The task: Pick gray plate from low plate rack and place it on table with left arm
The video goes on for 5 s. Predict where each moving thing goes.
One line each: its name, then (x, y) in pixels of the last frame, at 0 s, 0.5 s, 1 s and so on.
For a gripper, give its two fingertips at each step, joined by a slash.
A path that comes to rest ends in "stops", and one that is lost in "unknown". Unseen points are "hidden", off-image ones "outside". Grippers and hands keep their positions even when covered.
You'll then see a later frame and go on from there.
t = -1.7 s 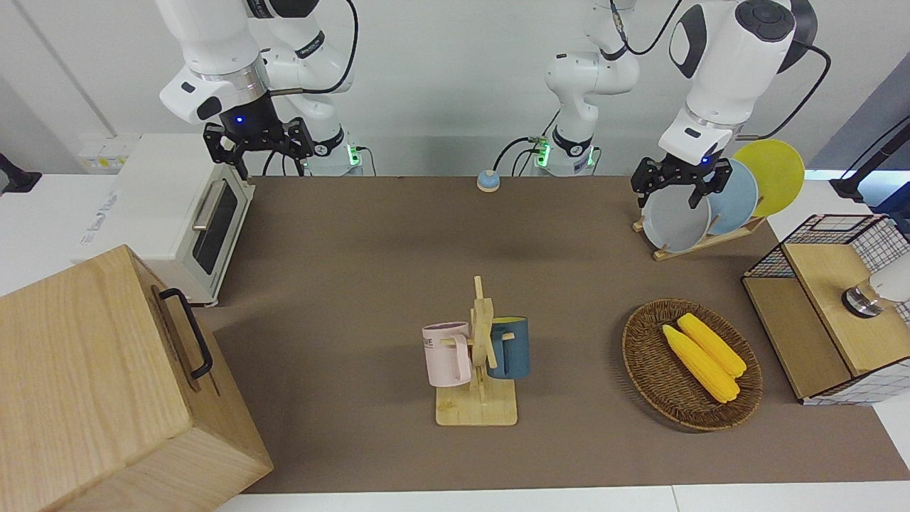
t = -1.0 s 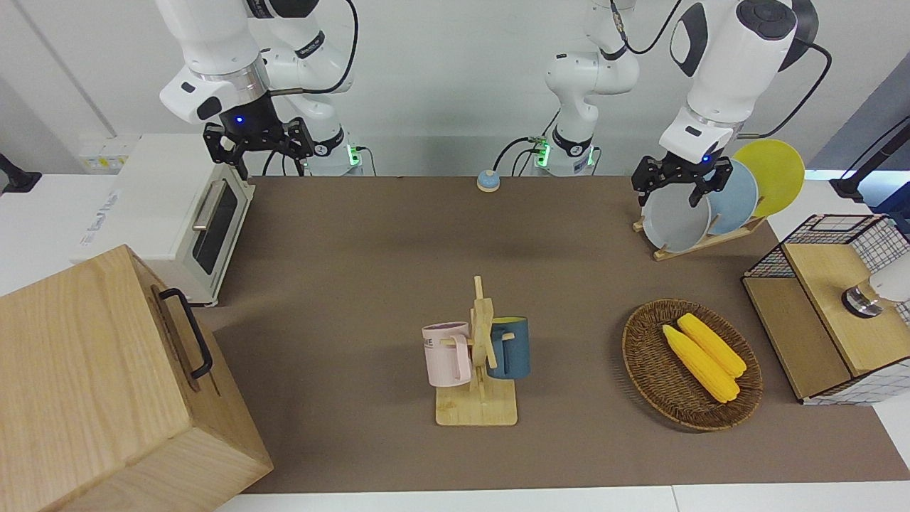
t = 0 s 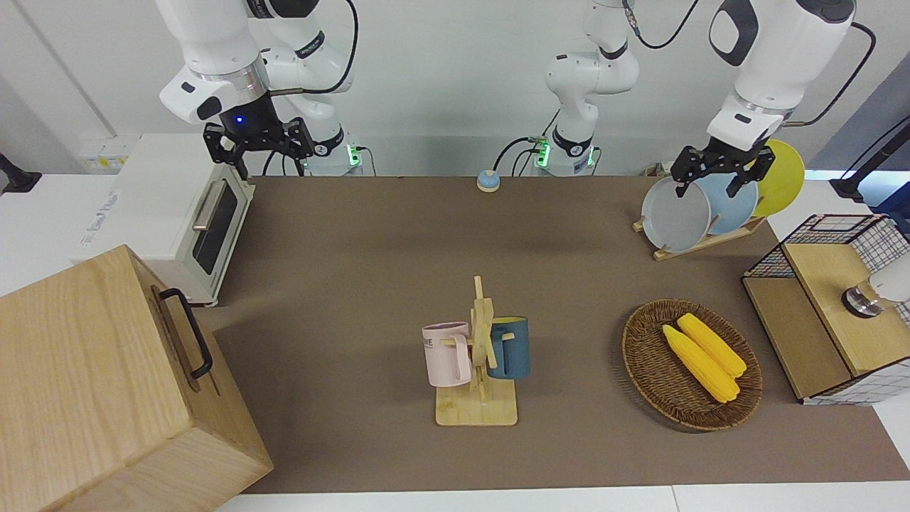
gray plate: (677, 215) (677, 215) (677, 215) (677, 215) (677, 215) (677, 215) (676, 214) (676, 213) (683, 205) (689, 179) (695, 151)
robot's left gripper: (682, 194)/(730, 194) (726, 177)/(771, 174) (720, 174)/(763, 172) (700, 182)/(740, 180) (690, 198)/(727, 196) (676, 210)/(712, 208) (680, 212)/(702, 210) (689, 212)/(691, 211) (695, 204)/(697, 203) (709, 180)/(711, 179) (711, 148)/(714, 148)

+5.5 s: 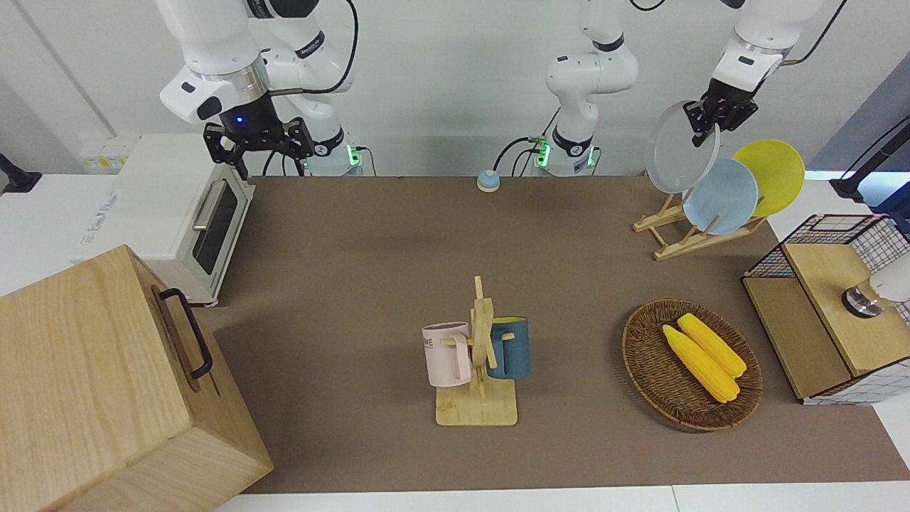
gray plate: (682, 146) (647, 146) (616, 156) (600, 169) (590, 183) (583, 193) (580, 204) (577, 215) (576, 219) stops
robot's left gripper: (697, 144)/(700, 144) (662, 146)/(664, 147) (626, 157)/(628, 158) (614, 172)/(616, 173) (604, 187)/(606, 188) (598, 196)/(600, 197) (593, 206)/(594, 207) (591, 220)/(592, 221) (589, 224)/(591, 225) (586, 222)/(594, 228) (587, 220)/(611, 234)

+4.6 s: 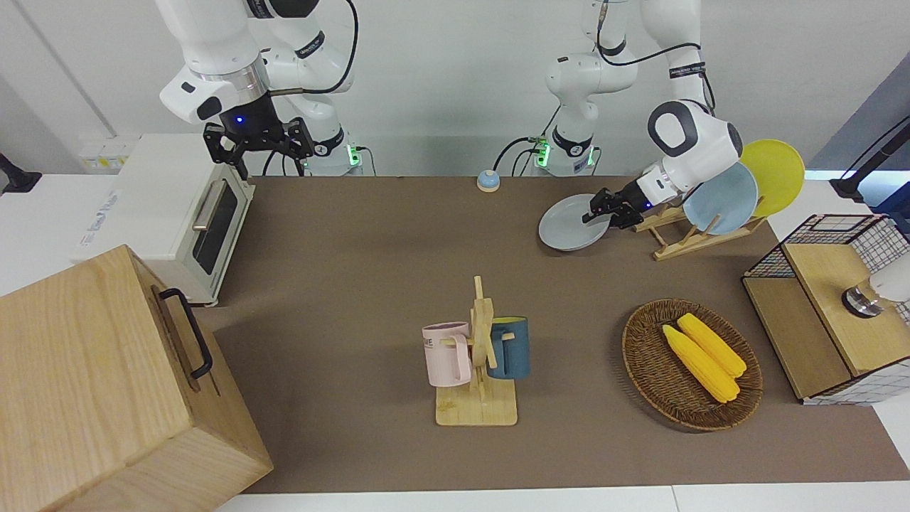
robot's left gripper: (585, 221)/(597, 229) (588, 221)/(612, 235) (601, 224)/(628, 237) (621, 212)/(652, 222) (666, 183)/(702, 187) (702, 156)/(743, 155) (713, 138)/(754, 137) (698, 136)/(739, 133) (668, 148)/(712, 148) (665, 172)/(707, 171) (664, 172)/(707, 171)

